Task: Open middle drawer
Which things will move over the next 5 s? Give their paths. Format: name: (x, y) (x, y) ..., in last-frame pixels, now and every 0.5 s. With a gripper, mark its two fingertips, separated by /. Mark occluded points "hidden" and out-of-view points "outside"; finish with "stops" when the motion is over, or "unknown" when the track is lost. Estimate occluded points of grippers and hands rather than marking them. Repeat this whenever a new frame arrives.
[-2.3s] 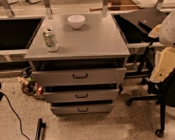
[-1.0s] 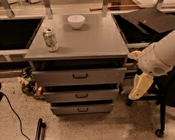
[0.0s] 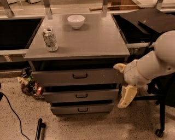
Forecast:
robot gripper: (113, 67)/(118, 107) (102, 77)/(108, 113) (94, 86)/(101, 118) (95, 88)/(102, 118) (95, 90)/(102, 118) (96, 92)/(103, 118) (96, 92)/(103, 117) (95, 89)/(102, 114) (94, 87)/(101, 111) (94, 88)/(100, 111) (94, 89)/(98, 110)

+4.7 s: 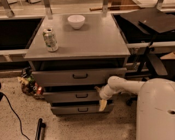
gray drawer with black handle: (81, 93) (81, 94) (81, 97) (81, 98) (81, 99) (81, 99) (81, 99) (81, 99) (81, 99) (81, 100) (81, 103)
robot gripper: (94, 88)/(100, 111) (95, 90)/(97, 110) (94, 94)/(96, 107) (94, 97)/(96, 105) (94, 99)/(96, 106) (94, 99)/(96, 106) (94, 99)/(97, 111) (94, 96)/(101, 118) (94, 97)/(103, 121) (95, 101)/(100, 120) (96, 105)/(100, 120)

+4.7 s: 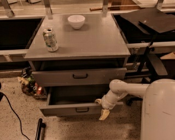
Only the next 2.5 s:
gray drawer with black handle: (81, 101) (81, 104) (82, 106) (82, 108) stops
robot gripper: (95, 102)/(99, 119) (96, 107)/(100, 121) (98, 112)/(100, 122) (99, 116)/(101, 123) (99, 117)/(102, 128) (102, 107)/(113, 132)

